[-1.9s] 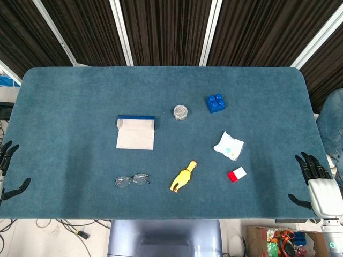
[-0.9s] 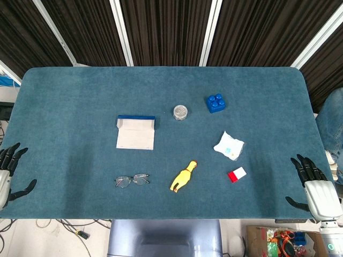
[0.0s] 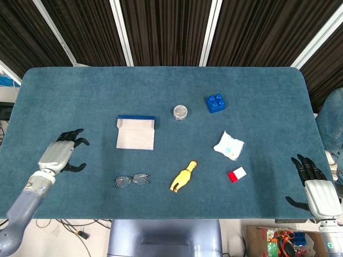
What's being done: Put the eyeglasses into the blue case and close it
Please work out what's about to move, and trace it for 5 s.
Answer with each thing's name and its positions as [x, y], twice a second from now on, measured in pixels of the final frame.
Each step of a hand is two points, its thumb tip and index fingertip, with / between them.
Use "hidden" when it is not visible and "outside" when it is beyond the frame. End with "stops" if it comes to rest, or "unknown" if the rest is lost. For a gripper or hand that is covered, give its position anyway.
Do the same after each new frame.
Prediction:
wire-framed eyeglasses: [132, 180] [132, 180] [132, 180] [132, 180] [132, 180] [131, 179] [131, 178] [128, 176] [127, 171] [127, 152] [130, 139]
left robot hand: [85, 164]/[89, 144] [117, 173]/[120, 159] [122, 178]/[125, 167] [126, 179]/[128, 171] [129, 179]/[130, 174] [130, 178]/[131, 175] [131, 177]/[132, 174] [128, 176]/[129, 173] [127, 171]/[127, 168] [126, 153]/[127, 149] [129, 140]/[130, 136]

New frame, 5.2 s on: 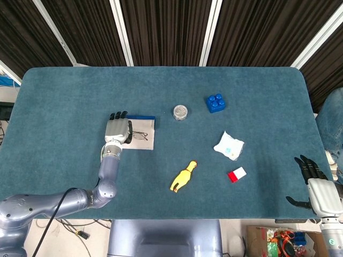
wire-framed eyeglasses: [131, 134] [134, 131] [136, 128] [137, 128] [138, 129] [138, 129] [138, 129] [138, 129] [138, 129] [137, 128] [137, 126]
left robot hand: [130, 137]/[131, 132] [133, 133]/[134, 129] [136, 129]/[136, 126] [137, 128]/[137, 124] [137, 127]/[137, 119] [134, 135]/[136, 119] [129, 147]/[132, 127] [131, 151]/[132, 128] [134, 150]/[135, 127] [136, 149]/[138, 126] [136, 144]/[137, 123]

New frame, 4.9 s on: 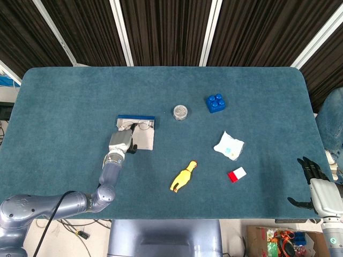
wire-framed eyeglasses: [137, 126] [137, 124] [137, 124] [137, 124] [137, 124] [137, 124] [137, 124] [137, 123] [137, 121] [137, 117] [137, 117]
blue glasses case: [136, 132] [136, 132] [136, 132] [136, 132] [136, 132] [136, 132] [136, 132] [136, 132] [136, 129] [136, 123] [137, 122]
left robot hand: [136, 145]/[137, 124] [136, 142]/[136, 121] [136, 142]/[137, 121] [135, 149]/[137, 127] [130, 156]/[135, 131] [133, 154]/[139, 130] [134, 152]/[140, 130] [135, 151]/[140, 130] [135, 147]/[140, 129] [135, 139]/[139, 124] [133, 137]/[135, 122]

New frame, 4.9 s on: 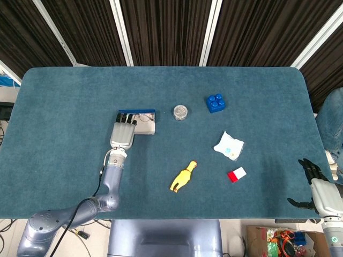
left robot hand: [133, 137]/[136, 122] [132, 137]/[135, 124] [133, 134]/[135, 123] [132, 133]/[134, 122] [127, 132]/[128, 120] [126, 131]/[128, 118] [129, 129]/[131, 116] [131, 129]/[133, 115] [133, 128]/[135, 115] [134, 128]/[136, 113] [135, 127]/[138, 110]

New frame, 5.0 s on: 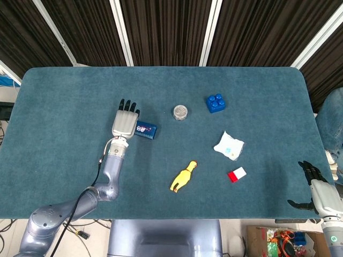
left robot hand: [135, 127]/[138, 110] [135, 132]/[141, 102] [132, 137]/[142, 109] [133, 140]/[144, 114] [135, 140]/[145, 115] [136, 139]/[145, 114] [137, 138]/[146, 114] [138, 138]/[146, 114] [135, 140]/[144, 112] [112, 147]/[119, 115] [86, 161]/[91, 126]
right robot hand: [288, 201]/[299, 162] [288, 200]/[299, 161] [288, 200]/[299, 162] [288, 201]/[299, 162] [287, 201]/[298, 162] [287, 201]/[298, 162] [287, 201]/[298, 163] [288, 201]/[299, 163] [288, 200]/[299, 162] [288, 194]/[301, 155] [288, 188]/[301, 149]

